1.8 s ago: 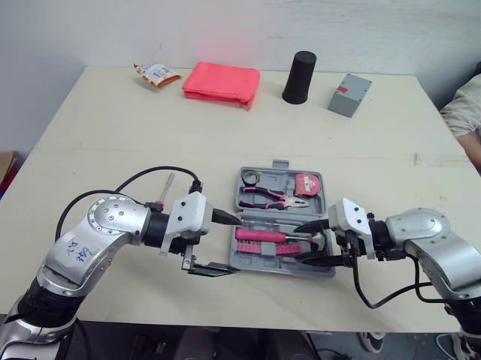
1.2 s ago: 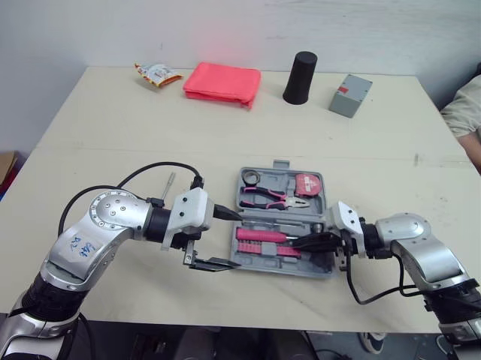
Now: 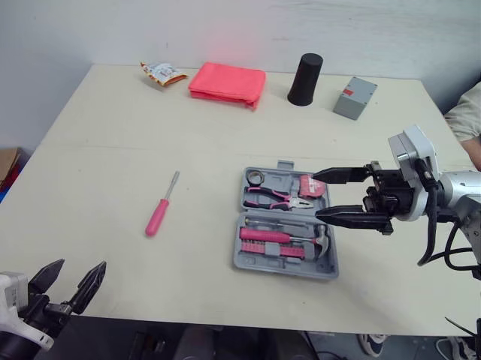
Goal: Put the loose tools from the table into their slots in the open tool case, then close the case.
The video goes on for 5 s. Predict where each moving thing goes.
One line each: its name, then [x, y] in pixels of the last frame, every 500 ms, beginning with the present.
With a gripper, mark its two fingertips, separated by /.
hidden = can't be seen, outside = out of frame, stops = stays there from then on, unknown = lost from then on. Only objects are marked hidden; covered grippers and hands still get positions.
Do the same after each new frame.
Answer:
pink-handled screwdriver: [156, 207] [156, 207] [156, 207] [203, 228] [249, 249] [278, 262] stops
left gripper: [64, 259]/[105, 262] [120, 214]/[153, 219] [143, 216]/[159, 219] [186, 231]/[196, 237] [228, 245]/[234, 254] [255, 255]/[258, 267] [267, 243]/[268, 266] [279, 238]/[279, 260] [277, 258]/[279, 262] [281, 255]/[281, 259] [275, 243]/[275, 248]
right gripper: [312, 176]/[315, 214] [307, 191]/[310, 231] [304, 203]/[304, 245] [319, 220]/[320, 263] [334, 237]/[336, 281] [343, 245]/[345, 289] [342, 242]/[342, 285] [339, 243]/[339, 286] [338, 244]/[338, 286] [340, 246]/[339, 287] [342, 239]/[340, 278]

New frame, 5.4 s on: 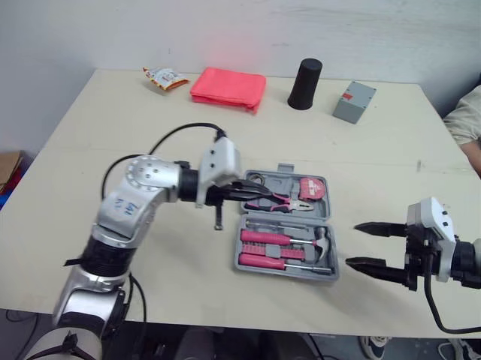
pink-handled screwdriver: [281, 265] [272, 263] [264, 261] [255, 259] [258, 258] [258, 258] [261, 256] [264, 254] [264, 249] [261, 239] [259, 242]
grey plastic tool case: [283, 223] [274, 221] [266, 220] [259, 219] [262, 220] [262, 219] [264, 217] [266, 214] [267, 209] [264, 201] [265, 209]
left gripper: [271, 191]/[271, 196] [253, 198]/[251, 203] [234, 206]/[232, 210] [213, 206]/[215, 212] [190, 193]/[206, 203] [221, 191]/[225, 190] [221, 191]/[225, 189] [222, 191]/[224, 189] [220, 187]/[222, 187] [216, 179]/[218, 182] [214, 186]/[217, 190]
right gripper: [354, 227]/[345, 261] [332, 222]/[328, 244] [311, 216]/[311, 227] [299, 207]/[299, 214] [318, 190]/[304, 205] [304, 195]/[298, 196] [304, 193]/[299, 195] [304, 191]/[300, 193] [305, 187]/[301, 189] [309, 179]/[303, 181] [314, 188]/[307, 190]

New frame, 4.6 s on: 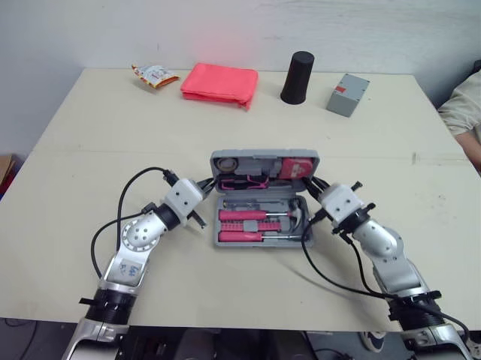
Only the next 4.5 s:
grey plastic tool case: [264, 200] [265, 211] [258, 225] [256, 227] [255, 224] [259, 223] [262, 223] [262, 223] [258, 222] [253, 220]
left gripper: [215, 178]/[217, 182] [214, 188]/[217, 192] [160, 204]/[176, 232] [164, 191]/[175, 210] [203, 182]/[207, 189] [219, 195]/[221, 199] [250, 206]/[250, 210] [270, 210]/[270, 214] [268, 210]/[268, 214] [265, 211]/[265, 214]
right gripper: [310, 177]/[304, 179] [315, 191]/[307, 193] [326, 219]/[318, 251] [313, 253]/[310, 278] [292, 261]/[291, 268] [296, 242]/[296, 245] [298, 241]/[297, 244] [287, 246]/[286, 249] [276, 245]/[275, 248] [268, 242]/[266, 245]

